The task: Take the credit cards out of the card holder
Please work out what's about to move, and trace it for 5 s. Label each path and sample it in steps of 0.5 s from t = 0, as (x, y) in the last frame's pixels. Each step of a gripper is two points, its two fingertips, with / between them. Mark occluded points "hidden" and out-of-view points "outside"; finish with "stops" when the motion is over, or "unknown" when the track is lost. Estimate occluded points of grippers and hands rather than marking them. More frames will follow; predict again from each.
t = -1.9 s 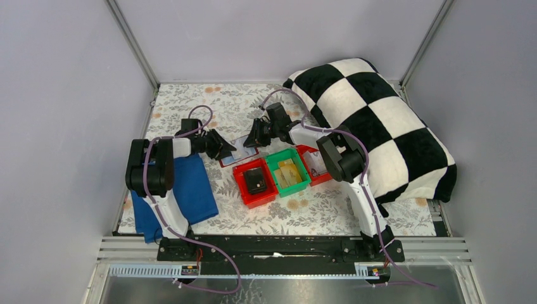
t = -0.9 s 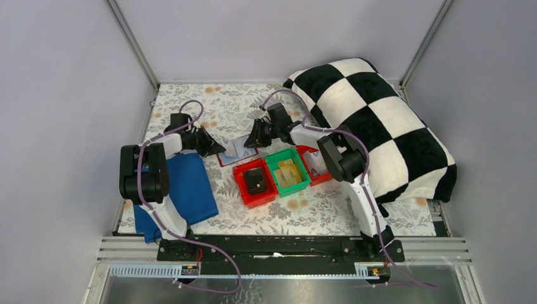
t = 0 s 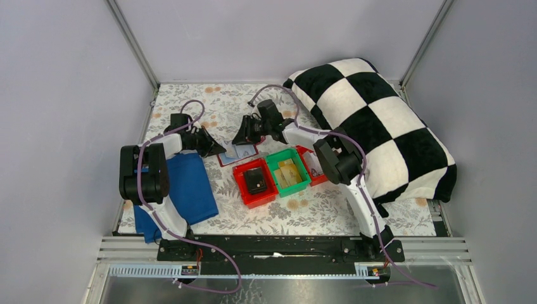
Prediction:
white credit card: (243, 149) (239, 149) (238, 149) (233, 130) (235, 115) (241, 115) (265, 126) (314, 150) (316, 162) stops
robot's left gripper: (225, 150)/(225, 150) (225, 151)/(226, 150) (229, 151)/(229, 151) (227, 134)/(227, 134) (235, 120)/(235, 120) (240, 124)/(240, 124) (233, 131)/(241, 125) (222, 142)/(234, 137) (223, 145)/(236, 140) (226, 146)/(238, 141) (232, 148)/(244, 138)
robot's right gripper: (233, 143)/(236, 144) (233, 151)/(236, 152) (233, 151)/(236, 152) (247, 130)/(254, 134) (250, 117)/(252, 120) (241, 124)/(241, 124) (260, 124)/(260, 124) (319, 147)/(319, 147) (318, 162)/(319, 162) (317, 159)/(324, 157) (278, 130)/(286, 128)

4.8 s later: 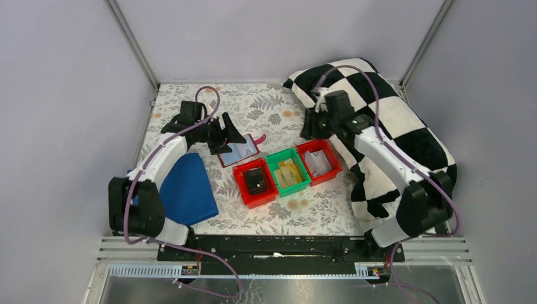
robot's left gripper: (232, 149)/(245, 140) (229, 153)/(239, 140) (221, 155)/(231, 143) (222, 161)/(233, 149) (223, 161)/(233, 149) (223, 160)/(234, 149) (223, 151)/(232, 141) (216, 147)/(227, 136) (224, 139)/(233, 129) (229, 141)/(234, 135) (230, 141)/(233, 138)
robot's right gripper: (300, 135)/(309, 134) (260, 132)/(266, 132) (249, 142)/(255, 142) (247, 146)/(254, 147) (244, 146)/(250, 147) (239, 143)/(245, 144) (233, 147)/(239, 147) stops

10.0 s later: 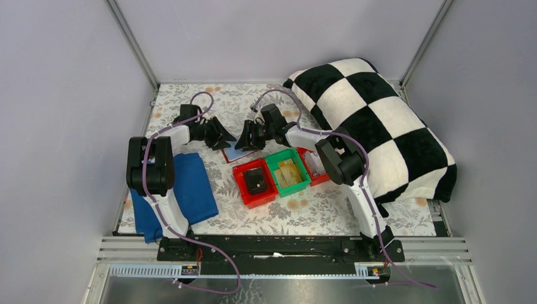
robot's left gripper: (231, 145)/(235, 139) (229, 143)/(233, 139) (230, 143)/(233, 139) (230, 144)/(233, 140) (231, 143)/(234, 139) (232, 143)/(235, 139) (233, 143)/(234, 141) (234, 143)/(235, 143) (238, 140)/(239, 140) (249, 137)/(249, 137) (247, 141)/(247, 141)
robot's right gripper: (236, 148)/(243, 149) (236, 148)/(243, 149) (236, 148)/(243, 149) (236, 148)/(243, 149) (236, 147)/(243, 149) (237, 147)/(243, 148) (237, 148)/(244, 149) (241, 147)/(248, 148) (249, 142)/(256, 144) (269, 135)/(275, 138) (266, 131)/(272, 135)

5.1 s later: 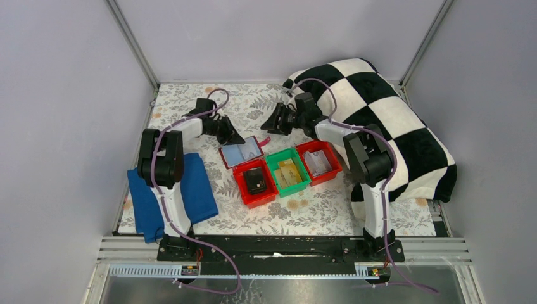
robot's left gripper: (244, 142)/(244, 141) (231, 148)/(231, 147) (226, 155)/(227, 154) (228, 156)/(229, 155) (228, 156)/(229, 155) (230, 155)/(230, 155) (229, 155)/(230, 155) (222, 149)/(224, 147) (230, 155)/(231, 154) stops
robot's right gripper: (261, 128)/(267, 131) (245, 138)/(251, 140) (248, 144)/(255, 146) (248, 144)/(255, 146) (247, 145)/(254, 147) (239, 145)/(245, 146) (232, 145)/(238, 147) (233, 145)/(239, 146) (237, 148)/(243, 149) (241, 148)/(245, 148) (244, 148)/(245, 148)

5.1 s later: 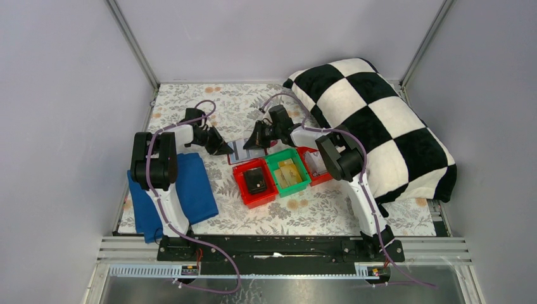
grey credit card with dark stripe: (245, 150) (248, 149) (256, 145) (275, 131) (298, 138) (316, 160) stops
robot's left gripper: (232, 152)/(233, 152) (233, 152)/(233, 151) (233, 152)/(233, 151) (230, 150)/(232, 148) (222, 133)/(225, 131) (221, 135)/(224, 133) (221, 138)/(224, 135) (229, 138)/(232, 136) (242, 146)/(245, 143) (245, 148)/(248, 146) (245, 149)/(248, 147)
robot's right gripper: (244, 148)/(244, 148) (247, 148)/(247, 148) (253, 146)/(253, 146) (267, 129)/(267, 129) (315, 124)/(315, 124) (321, 153)/(321, 153) (318, 157)/(324, 155) (289, 137)/(297, 134) (260, 142)/(264, 142) stops

